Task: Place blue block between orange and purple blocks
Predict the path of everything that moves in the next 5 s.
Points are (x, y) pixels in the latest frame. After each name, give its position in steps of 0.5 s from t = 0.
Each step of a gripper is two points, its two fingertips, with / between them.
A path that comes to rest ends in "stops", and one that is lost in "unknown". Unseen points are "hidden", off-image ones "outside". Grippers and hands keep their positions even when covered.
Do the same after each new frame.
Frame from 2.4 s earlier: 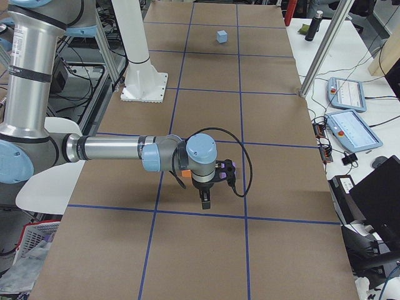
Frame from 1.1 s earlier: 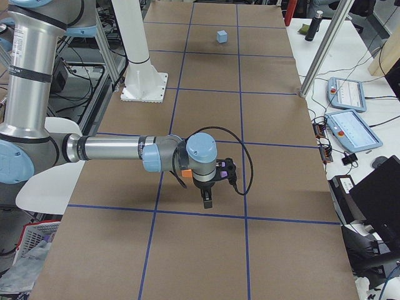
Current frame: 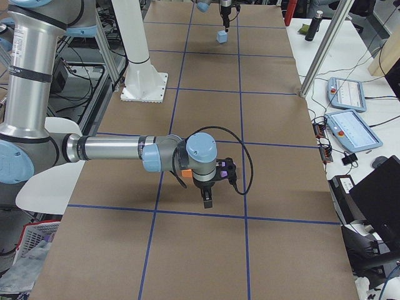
light blue block: (222, 37) (222, 37) (222, 37) (222, 39) (222, 47) (222, 54) (221, 63) (218, 73) (215, 84) stops
robot's left gripper: (226, 26)/(228, 32) (221, 30)/(223, 37) (219, 34)/(221, 40) (220, 38)/(221, 42) (224, 38)/(224, 41) (226, 48)/(226, 52) (219, 68)/(219, 72) (216, 82)/(216, 88) (213, 84)/(214, 90) (219, 75)/(219, 83) (227, 50)/(226, 57)
robot's right gripper: (204, 182)/(207, 204) (204, 182)/(207, 204) (204, 183)/(207, 204) (204, 182)/(207, 204) (204, 182)/(207, 204) (204, 182)/(207, 204) (204, 182)/(207, 204) (204, 182)/(207, 204) (204, 182)/(207, 203) (205, 176)/(208, 197) (211, 156)/(212, 175)

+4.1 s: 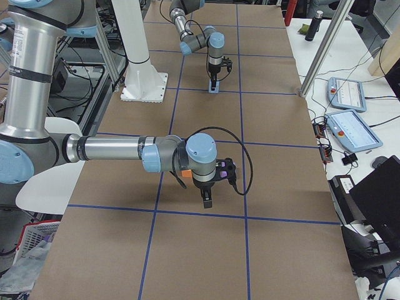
light blue block: (214, 86) (214, 86) (214, 86) hidden hidden hidden (214, 86) (214, 86) (215, 88) (218, 90) (220, 102)
robot's left gripper: (214, 83)/(214, 90) (222, 70)/(222, 78) (229, 42)/(226, 49) (235, 14)/(231, 20) outside outside outside stops
robot's right gripper: (204, 182)/(207, 203) (207, 171)/(210, 192) (212, 148)/(214, 167) (216, 118)/(216, 134) (211, 93)/(210, 106) (211, 79)/(210, 89) (214, 76)/(213, 86) (213, 80)/(212, 90) (213, 85)/(212, 94) (215, 87)/(214, 93) (222, 93)/(222, 100)

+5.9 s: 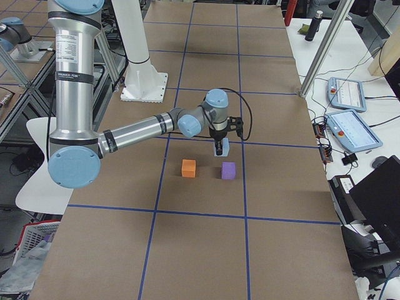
light blue block: (221, 147) (216, 154) (211, 162) (207, 167) (207, 168) (207, 169) hidden hidden hidden hidden hidden
robot's right gripper: (218, 145)/(219, 155) (209, 159)/(208, 170) (208, 163)/(207, 172) (206, 166)/(205, 175) (206, 164)/(205, 175) (208, 158)/(208, 174) (213, 165)/(214, 183) (210, 178)/(213, 199) (205, 184)/(208, 206) stops

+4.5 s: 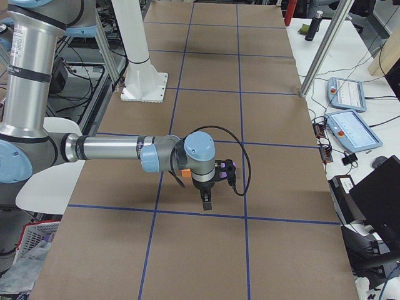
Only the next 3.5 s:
robot's right gripper: (205, 185)/(208, 206) (204, 185)/(207, 206) (205, 185)/(207, 206) (205, 183)/(208, 204) (208, 180)/(211, 201) (209, 177)/(212, 198) stops

